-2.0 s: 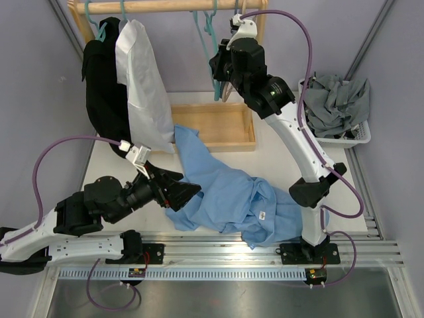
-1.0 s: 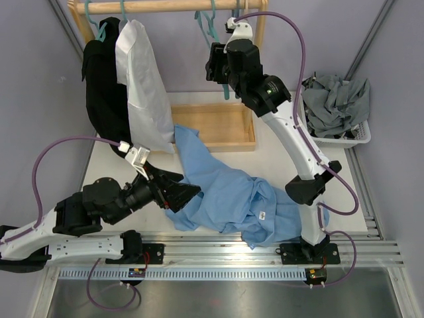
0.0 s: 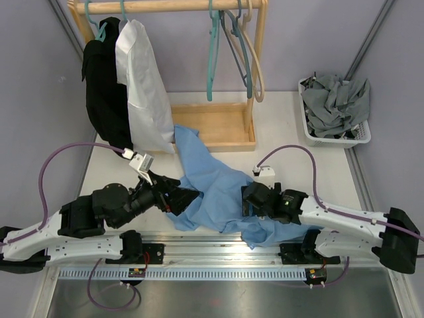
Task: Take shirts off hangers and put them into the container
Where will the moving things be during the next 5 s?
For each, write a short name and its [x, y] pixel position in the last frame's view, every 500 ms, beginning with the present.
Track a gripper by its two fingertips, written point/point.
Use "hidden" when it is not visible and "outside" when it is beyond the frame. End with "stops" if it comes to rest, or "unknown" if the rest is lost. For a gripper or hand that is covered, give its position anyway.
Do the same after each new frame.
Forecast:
blue shirt: [235, 197] [217, 195] [236, 184] [278, 174] [307, 157] [305, 138] [308, 118] [319, 92] [331, 73] [336, 101] [325, 113]
robot's left gripper: [181, 182]/[199, 191] [181, 184]/[199, 193] [179, 184]/[196, 192] [184, 185]/[203, 194] [192, 184]/[211, 194] [196, 183]/[215, 194] [193, 185]/[211, 196] [186, 181]/[205, 192] [194, 185]/[213, 196] [204, 188]/[224, 199] [202, 189]/[221, 199]
robot's right gripper: [245, 207]/[268, 204] [229, 206]/[246, 207] [259, 194]/[259, 194] [323, 154]/[323, 154] [355, 99]/[355, 99] [349, 62]/[349, 62] [335, 52]/[335, 52] [357, 7]/[357, 7] outside [387, 43]/[387, 43] [335, 106]/[335, 106]

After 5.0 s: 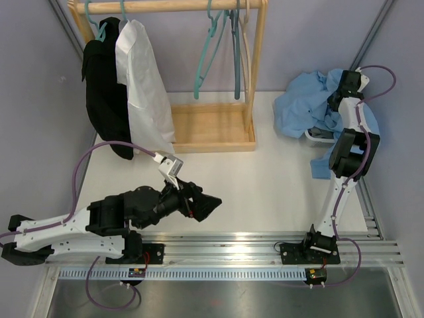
robot's left gripper: [202, 189]/[220, 199] [199, 190]/[216, 200] [194, 191]/[210, 200] [193, 192]/[207, 202] [187, 195]/[199, 204] [185, 195]/[196, 205] [183, 196]/[194, 205] [183, 196]/[194, 205] [188, 197]/[200, 206] stops
robot's right gripper: [334, 108]/[334, 108] [323, 106]/[336, 117] [323, 74]/[344, 86] [314, 142]/[336, 156] [305, 170]/[325, 183] [308, 156]/[326, 169] [326, 156]/[330, 160] [335, 147]/[335, 147] [342, 101]/[342, 101] [325, 107]/[325, 107] [320, 115]/[322, 117]

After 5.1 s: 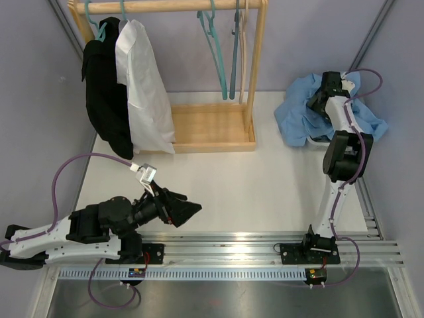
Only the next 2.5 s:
robot's left gripper: [187, 197]/[201, 205] [178, 191]/[193, 199] [179, 186]/[195, 196] [184, 182]/[201, 193] stops
robot's right gripper: [315, 110]/[332, 121] [325, 75]/[348, 89] [280, 131]/[303, 130] [275, 148]/[294, 141] [275, 152]/[292, 142] [274, 151]/[291, 142]

